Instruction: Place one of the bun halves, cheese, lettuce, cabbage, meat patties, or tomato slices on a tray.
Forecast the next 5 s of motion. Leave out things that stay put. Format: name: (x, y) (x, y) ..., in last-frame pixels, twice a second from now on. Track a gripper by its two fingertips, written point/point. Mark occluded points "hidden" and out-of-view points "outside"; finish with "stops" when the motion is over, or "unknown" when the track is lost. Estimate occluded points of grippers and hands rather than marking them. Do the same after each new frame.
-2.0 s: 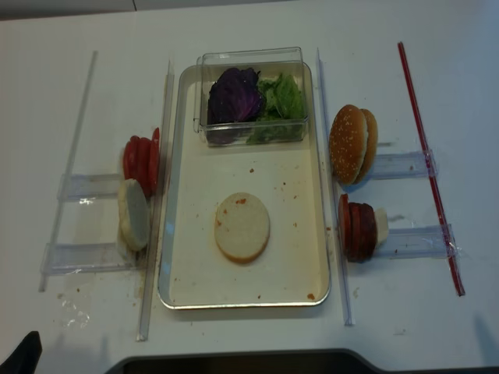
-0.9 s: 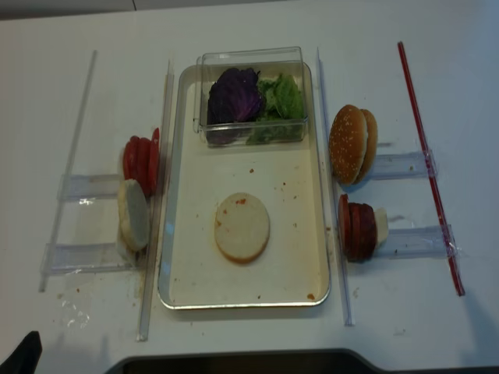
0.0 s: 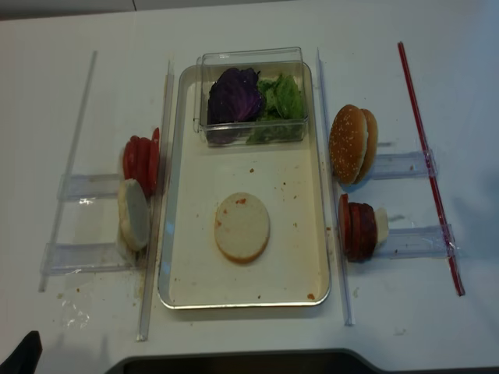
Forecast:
right gripper: outside outside outside outside outside (296, 11)/(314, 5) (294, 30)/(308, 22) (280, 63)/(295, 55) (278, 79)/(295, 70) (279, 91)/(296, 83) (281, 100)/(298, 91)

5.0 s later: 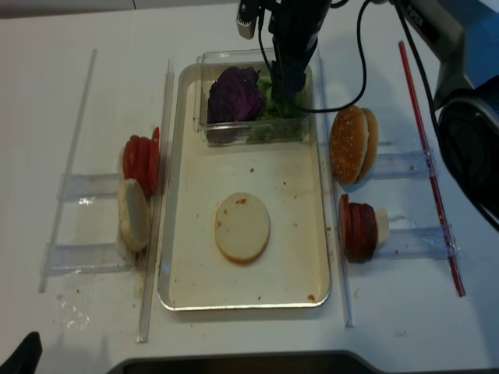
green lettuce leaf: (281, 101) (281, 101) (281, 102) (281, 104) (281, 103) (281, 100) (281, 94) (283, 81) (285, 67) (284, 60) (282, 34)
right gripper: (281, 100)/(299, 92) (281, 107)/(298, 99) (280, 116)/(297, 108) (282, 119)/(295, 114) (284, 116)/(291, 113) (284, 111)/(289, 109) (283, 106)/(289, 103) (282, 89)/(287, 87) (282, 69)/(288, 66) (282, 60)/(288, 57) (281, 30)/(287, 28)

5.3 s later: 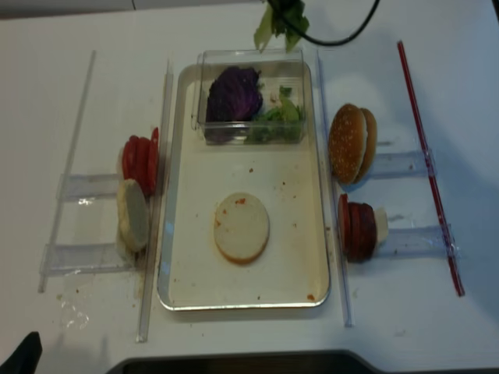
green lettuce leaf: (281, 19) (267, 74) (252, 129) (238, 183) (241, 196) (243, 223) (240, 227) (239, 229) (238, 229) (239, 226) (239, 224)
right gripper: (281, 14)/(286, 12) (266, 66)/(272, 64) (251, 119)/(257, 116) (237, 171)/(242, 169) (238, 187)/(243, 184) (236, 215)/(242, 213) (232, 222)/(238, 219) (229, 220)/(248, 207) (227, 211)/(255, 190) (220, 184)/(251, 159) (206, 150)/(242, 125)

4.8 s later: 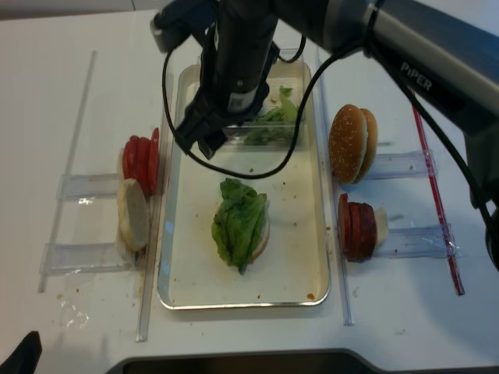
right gripper: (207, 157)/(242, 132) (204, 140)/(241, 114) (252, 69)/(289, 49) (330, 55)/(365, 39) (416, 84)/(452, 73) (476, 145)/(495, 139) (496, 195)/(497, 192) outside outside outside outside

